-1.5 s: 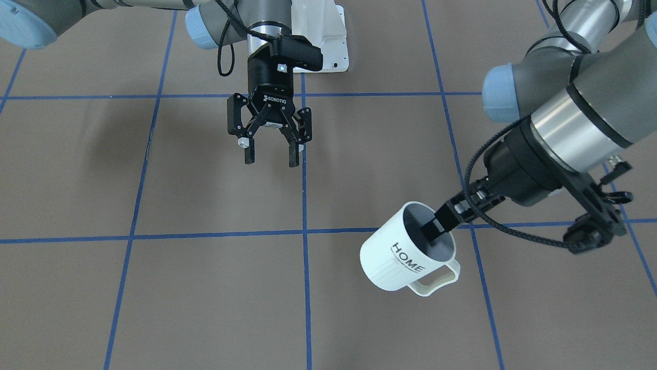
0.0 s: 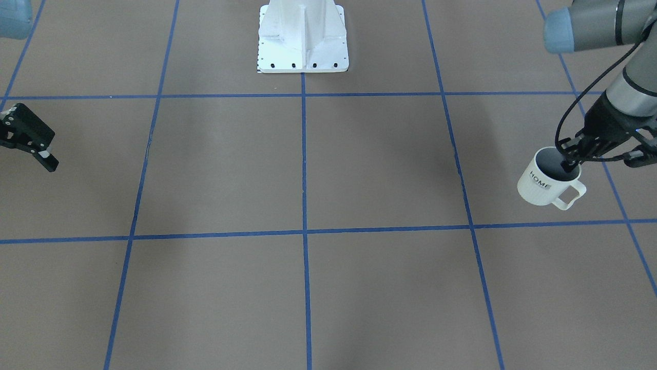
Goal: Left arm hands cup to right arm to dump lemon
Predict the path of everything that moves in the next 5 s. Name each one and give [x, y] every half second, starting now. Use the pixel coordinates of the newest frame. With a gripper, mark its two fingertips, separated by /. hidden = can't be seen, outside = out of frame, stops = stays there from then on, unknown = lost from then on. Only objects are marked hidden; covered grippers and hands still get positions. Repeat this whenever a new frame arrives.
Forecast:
white HOME mug: [550, 178] [540, 168] [529, 158] [524, 153] stops
robot's left gripper: [564, 175]/[562, 175] [582, 143]/[580, 143] [548, 149]/[546, 149] [538, 144]/[536, 145] [560, 142]/[537, 140] [606, 141]/[564, 134] [645, 148]/[597, 142] outside outside outside outside
robot's right gripper: [59, 170]/[4, 182] [8, 150]/outside outside outside outside outside outside outside outside outside outside

